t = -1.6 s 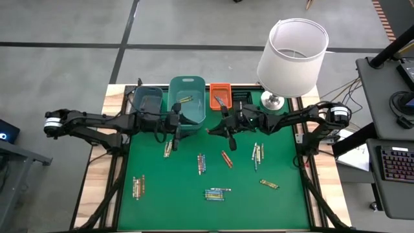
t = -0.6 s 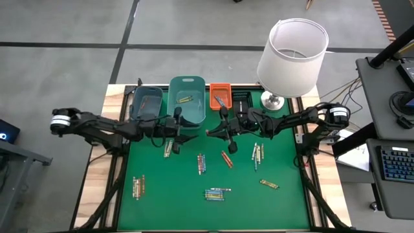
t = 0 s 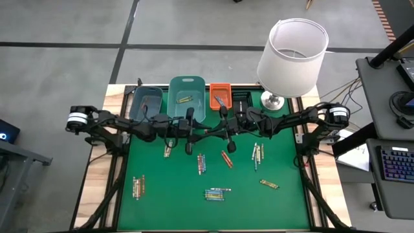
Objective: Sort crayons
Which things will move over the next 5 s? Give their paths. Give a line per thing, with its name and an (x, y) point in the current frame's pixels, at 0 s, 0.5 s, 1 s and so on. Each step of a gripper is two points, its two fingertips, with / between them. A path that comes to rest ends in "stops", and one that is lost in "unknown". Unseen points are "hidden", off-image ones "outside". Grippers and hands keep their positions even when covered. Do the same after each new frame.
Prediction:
red crayon: (207, 133) (206, 129) (205, 126) (204, 124) hidden hidden (149, 106) (151, 104) hidden hidden hidden
robot's left gripper: (211, 128)/(211, 133) (210, 129)/(210, 130) (209, 128)/(209, 129) (203, 120)/(203, 120) (165, 93)/(165, 94) (146, 94)/(146, 94) (145, 97)/(147, 98) (151, 92)/(153, 94) (170, 95)/(172, 97) stops
robot's right gripper: (206, 133)/(206, 133) (206, 132)/(206, 130) (207, 132)/(206, 126) (208, 127)/(209, 119) (212, 121)/(214, 114) (213, 123)/(214, 116) (213, 123)/(215, 116) (215, 126)/(217, 120) (225, 132)/(230, 127) (241, 145)/(247, 141) (250, 151)/(257, 150)

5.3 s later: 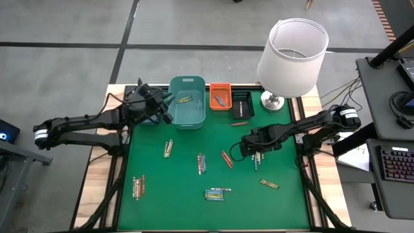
robot's left gripper: (172, 94)/(174, 97) (174, 95)/(176, 97) (174, 94)/(176, 97) (174, 93)/(176, 96) (174, 93)/(176, 96) (174, 94)/(176, 96) (174, 94)/(176, 97) (176, 96)/(178, 98) (178, 97)/(180, 99) (178, 97)/(180, 99) (183, 114)/(184, 116)
robot's right gripper: (252, 151)/(259, 150) (249, 151)/(256, 149) (248, 152)/(254, 150) (246, 150)/(247, 149) (237, 131)/(237, 131) (243, 98)/(244, 98) (244, 104)/(244, 104) (244, 104)/(244, 104) (243, 105)/(243, 105) (241, 106)/(244, 105) (234, 109)/(236, 107)

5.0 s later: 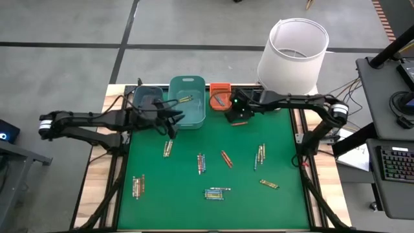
robot's left gripper: (183, 114)/(184, 116) (158, 138)/(160, 140) (146, 163)/(148, 164) (141, 174)/(144, 175) (141, 174)/(146, 176) (142, 175)/(147, 177) (144, 176)/(147, 177) (148, 175)/(148, 176) (158, 164)/(158, 164) (161, 119)/(161, 119) (148, 90)/(148, 90)
robot's right gripper: (234, 109)/(236, 107) (223, 120)/(224, 118) (222, 124)/(224, 122) (220, 128)/(222, 126) (220, 130)/(221, 128) stops

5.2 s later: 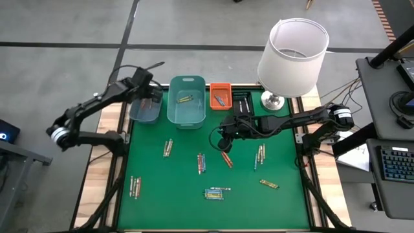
robot's left gripper: (149, 90)/(149, 90) (146, 93)/(148, 93) (148, 88)/(151, 89) (169, 92)/(171, 94) (178, 98)/(179, 100) (180, 100)/(182, 102) stops
robot's right gripper: (218, 132)/(219, 129) (217, 131)/(218, 128) (218, 133)/(219, 131) (225, 149)/(226, 147) (266, 146)/(268, 144) (265, 147)/(269, 145) (261, 146)/(266, 143) (263, 144)/(268, 142) (267, 145)/(272, 143) (267, 146)/(271, 143) (268, 152)/(271, 149)

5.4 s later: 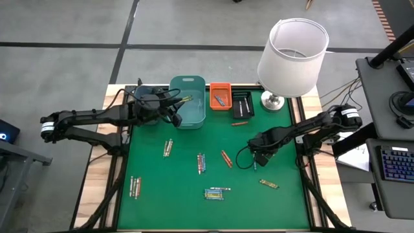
pale yellow crayon: (268, 151) hidden hidden hidden hidden hidden hidden hidden hidden (195, 107) (195, 107)
robot's left gripper: (182, 99)/(184, 101) (184, 102)/(185, 104) (180, 104)/(181, 107) (166, 99)/(167, 102) (161, 98)/(162, 100) (160, 98)/(162, 100) (161, 98)/(162, 100) (163, 98)/(165, 100) (163, 98)/(165, 100) (164, 99)/(165, 101) (171, 118)/(172, 119)
robot's right gripper: (269, 151)/(270, 150) (268, 141)/(268, 141) (222, 111)/(222, 110) (193, 86)/(193, 86) (190, 88)/(191, 88) (191, 96)/(191, 96) (193, 97)/(193, 97) (197, 104)/(197, 104) (196, 103)/(196, 103) (195, 102)/(196, 97) (198, 106)/(198, 101)

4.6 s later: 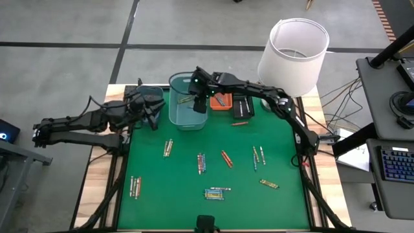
robot's left gripper: (164, 100)/(165, 102) (172, 124)/(173, 125) (172, 158)/(173, 159) (155, 184)/(156, 185) (140, 177)/(141, 177) (138, 176)/(141, 177) (138, 176)/(142, 178) (140, 177)/(143, 179) (142, 180)/(146, 182) (146, 182)/(148, 183) (147, 182)/(147, 182)
robot's right gripper: (195, 100)/(196, 95) (200, 109)/(200, 104) (208, 132)/(208, 127) (210, 139)/(209, 134) stops

